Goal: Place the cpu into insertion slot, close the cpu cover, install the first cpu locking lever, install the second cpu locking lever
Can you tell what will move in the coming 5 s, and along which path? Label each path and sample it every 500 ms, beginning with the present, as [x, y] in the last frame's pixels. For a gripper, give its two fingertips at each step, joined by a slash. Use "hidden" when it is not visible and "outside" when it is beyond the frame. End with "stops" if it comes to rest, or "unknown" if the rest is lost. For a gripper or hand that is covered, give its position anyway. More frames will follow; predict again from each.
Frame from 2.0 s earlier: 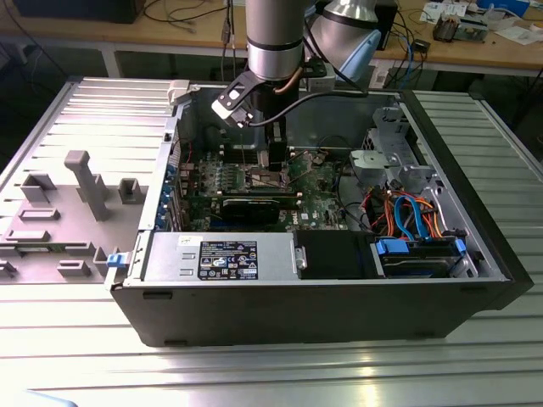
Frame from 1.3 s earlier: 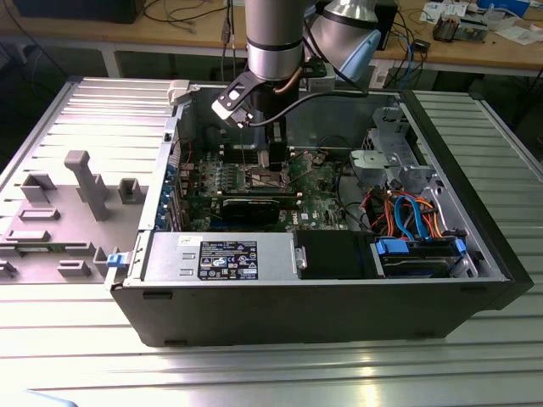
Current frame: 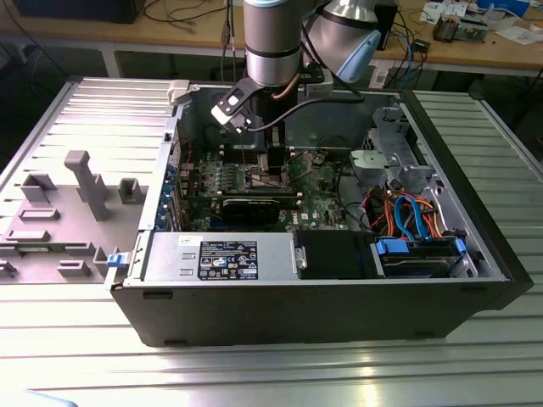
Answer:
silver square CPU: [271, 163] [271, 163] [270, 164] [270, 166] [268, 168] [267, 170] [265, 172] stops
gripper: [274, 173]/[273, 156] [274, 173]/[273, 156] [274, 174]/[272, 157] [272, 176]/[271, 160] [272, 177]/[270, 161] [269, 180]/[268, 164] [268, 181]/[267, 165] [268, 184]/[267, 168] stops

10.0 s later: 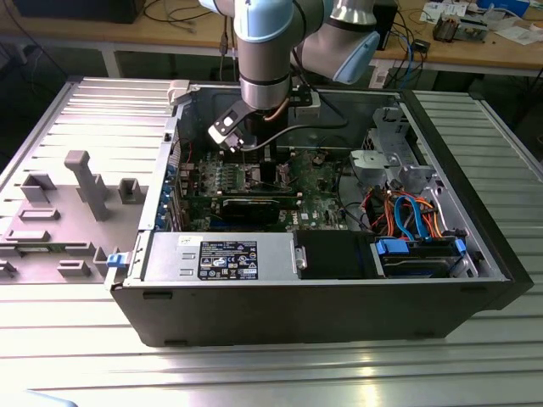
gripper: [268, 186]/[267, 166] [268, 187]/[267, 166] [268, 186]/[267, 165] [268, 182]/[267, 162] [268, 177]/[267, 163] [268, 171]/[268, 170] [268, 171]/[268, 170] [268, 171]/[268, 170] [268, 171]/[268, 170] [268, 168]/[268, 168] [268, 166]/[268, 166]

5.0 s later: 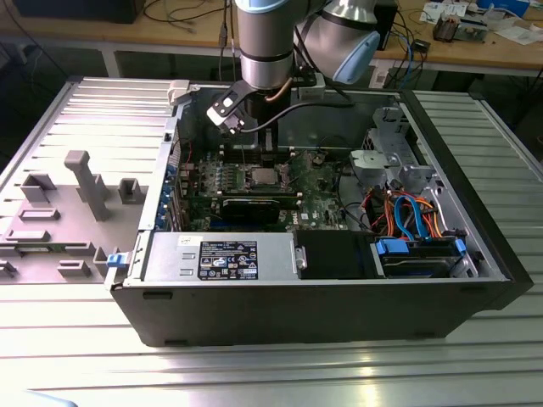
gripper: [268, 166]/[268, 166] [268, 166]/[268, 166] [269, 166]/[269, 166] [269, 163]/[269, 163] [267, 161]/[267, 161] [268, 155]/[268, 155] [268, 147]/[268, 147] [269, 146]/[269, 146] [275, 147]/[275, 147] [284, 147]/[284, 147] [285, 147]/[285, 147]

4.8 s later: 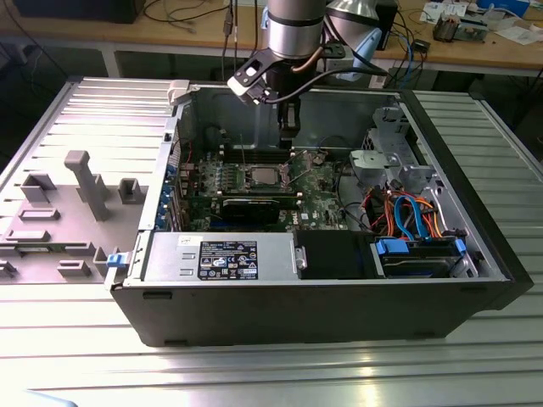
gripper: [284, 147]/[284, 147] [285, 147]/[285, 147] [285, 148]/[285, 148] [287, 148]/[287, 148] [291, 148]/[291, 148] [299, 149]/[299, 149] [305, 149]/[305, 149] stops

